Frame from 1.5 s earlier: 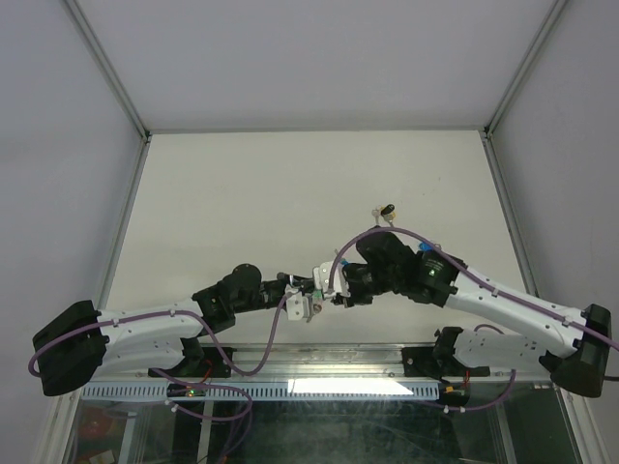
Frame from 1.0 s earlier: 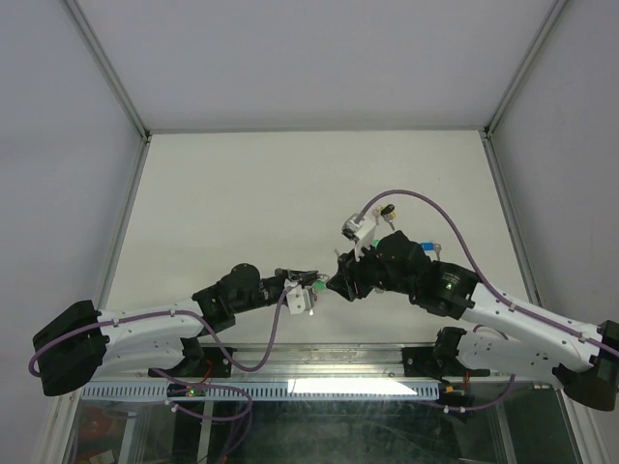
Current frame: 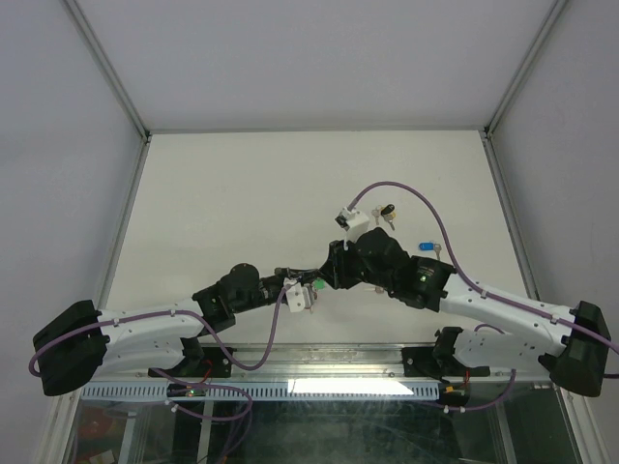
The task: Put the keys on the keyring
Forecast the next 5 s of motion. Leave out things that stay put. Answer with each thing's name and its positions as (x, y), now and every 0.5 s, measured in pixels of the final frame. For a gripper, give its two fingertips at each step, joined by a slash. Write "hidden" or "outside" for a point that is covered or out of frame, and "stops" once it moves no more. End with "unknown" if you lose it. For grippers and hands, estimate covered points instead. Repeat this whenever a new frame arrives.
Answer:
large metal keyring with keys: (317, 282) (321, 281) (324, 279) (328, 274) (328, 267) (325, 266) (324, 268) (323, 256) (306, 263) (294, 250) (309, 244)
robot's left gripper: (318, 272)/(319, 274) (318, 272)/(319, 274) (317, 263)/(320, 275) (313, 260)/(317, 272) (313, 261)/(319, 275) (318, 263)/(322, 271) (322, 260)/(323, 263) (323, 248)/(324, 250) (307, 243)/(307, 245) (304, 237)/(305, 239) (308, 235)/(309, 237)
robot's right gripper: (318, 272)/(325, 269) (318, 273)/(319, 273) (329, 269)/(329, 269) (336, 260)/(336, 260) (335, 254)/(335, 254) (334, 252)/(334, 252) (335, 258)/(335, 258) (340, 254)/(346, 251) (367, 253)/(383, 251) (360, 261)/(373, 255) (344, 268)/(355, 260)

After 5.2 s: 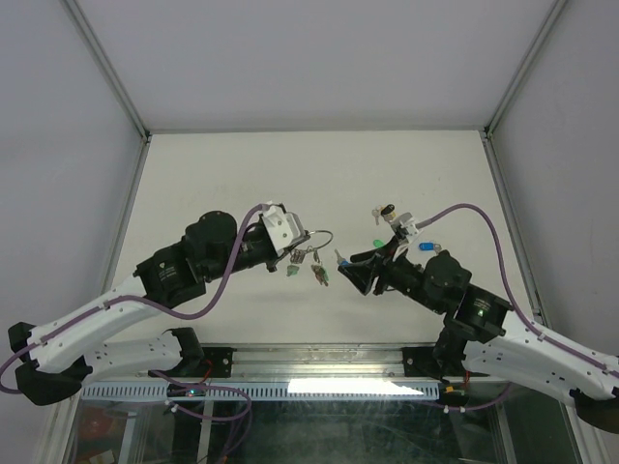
robot's right gripper: (339, 267)/(349, 258) (335, 268)/(338, 265) (331, 275)/(331, 275) (320, 266)/(320, 266) (309, 254)/(309, 254) (310, 239)/(310, 239) (326, 250)/(328, 249) (320, 269)/(321, 267) (319, 271)/(323, 263) (339, 257)/(352, 239) (338, 241)/(356, 220)

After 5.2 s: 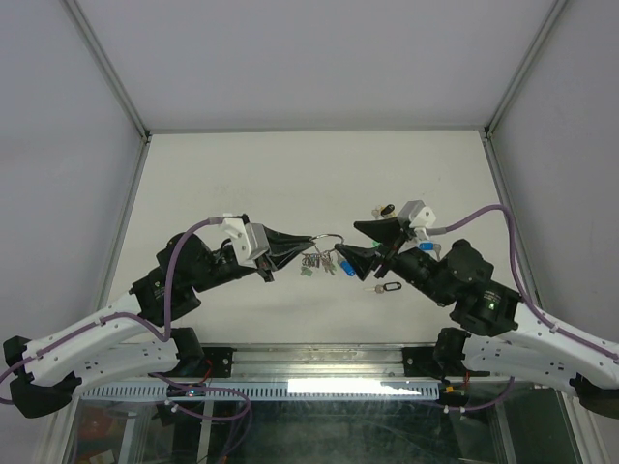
large metal keyring with keys: (324, 249) (324, 245) (333, 227) (342, 222) (347, 221) stops
robot's left gripper: (314, 239)/(314, 242) (318, 237)/(318, 239) (307, 232)/(314, 252) (301, 224)/(310, 241) (313, 220)/(322, 236) (322, 222)/(330, 236) (328, 222)/(336, 235) (330, 222)/(336, 233) (330, 218)/(336, 227) (332, 217)/(338, 226) (337, 218)/(339, 223)
robot's right gripper: (335, 244)/(351, 224) (330, 234)/(330, 234) (347, 217)/(347, 217) (355, 212)/(356, 212) (358, 214)/(358, 214) stops

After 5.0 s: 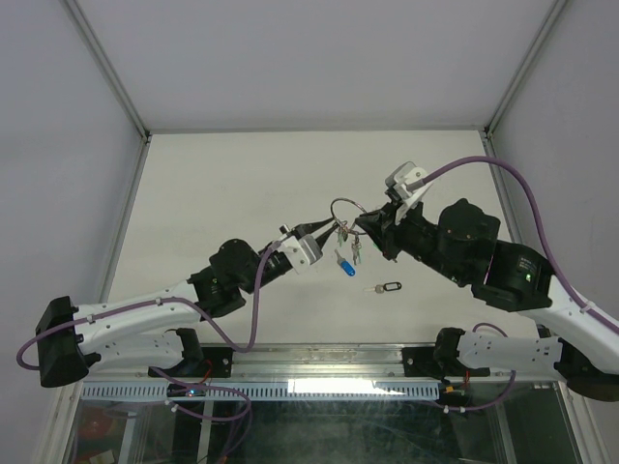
large metal keyring with keys: (348, 222) (347, 226) (341, 228) (329, 231) (316, 234) (303, 227) (295, 247) (300, 251) (301, 251) stops
robot's left gripper: (336, 218)/(339, 223) (334, 220)/(336, 222) (323, 225)/(324, 227) (309, 222)/(310, 224) (301, 215)/(301, 217) (281, 215)/(281, 217) (285, 218)/(284, 218) (288, 224)/(287, 224) stops
robot's right gripper: (358, 217)/(359, 216) (361, 217)/(361, 217) (353, 223)/(353, 223) (341, 233)/(341, 232) (332, 236)/(333, 236) (344, 243)/(351, 234) (321, 255)/(330, 243) (307, 243)/(318, 228) (290, 244)/(300, 230) (287, 239)/(294, 228) (288, 233)/(288, 232)

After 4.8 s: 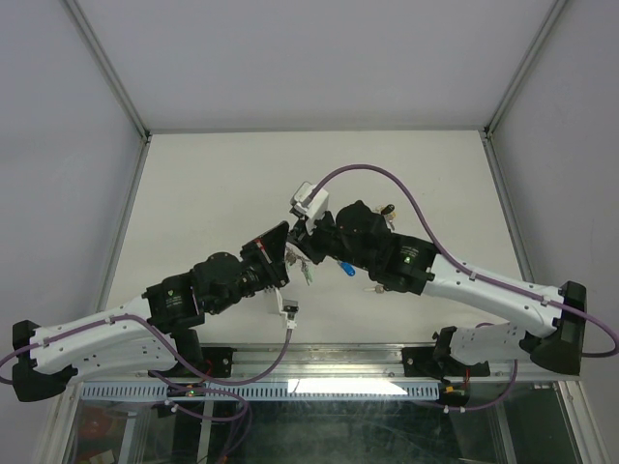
large metal keyring with keys: (301, 251) (314, 247) (326, 243) (338, 241) (344, 245) (346, 244) (346, 245) (347, 245) (348, 245) (345, 248) (342, 252)
robot's left gripper: (288, 225)/(287, 225) (290, 223)/(282, 229) (282, 208)/(295, 247) (307, 238)/(323, 284) (301, 240)/(319, 271) (313, 237)/(329, 261) (323, 238)/(334, 254) (329, 238)/(339, 252) (334, 241)/(339, 247) (339, 246)/(340, 248) (338, 247)/(339, 249)
robot's right gripper: (288, 234)/(289, 233) (302, 236)/(302, 236) (328, 227)/(328, 226) (339, 230)/(339, 229) (345, 235)/(346, 235) (344, 237)/(344, 237) (340, 241)/(340, 241) (338, 243)/(338, 243) (338, 244)/(338, 244) (339, 245)/(339, 244) (337, 250)/(337, 244)

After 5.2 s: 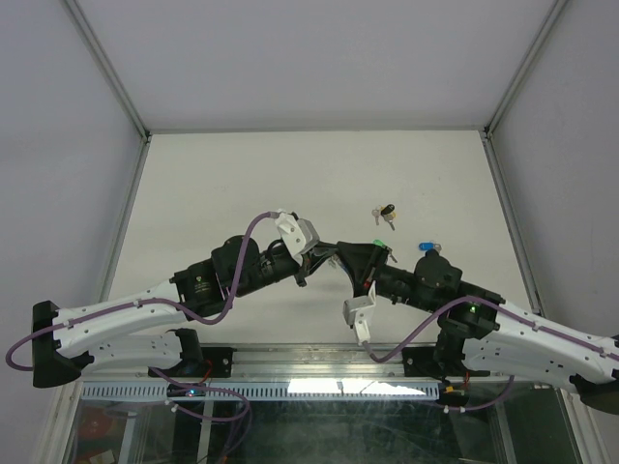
robot's left gripper: (337, 247)/(338, 249) (331, 243)/(339, 258) (286, 227)/(304, 246) (288, 240)/(307, 257) (290, 244)/(312, 263) (291, 241)/(311, 256) (304, 238)/(320, 253) (317, 235)/(332, 250) (327, 240)/(336, 249) (332, 241)/(333, 243) (335, 241)/(336, 242)
robot's right gripper: (336, 250)/(336, 245) (336, 245)/(336, 245) (343, 233)/(343, 233) (341, 243)/(341, 243) (347, 239)/(347, 239) (341, 229)/(341, 229) (339, 230)/(339, 230) (336, 237)/(336, 237) stops

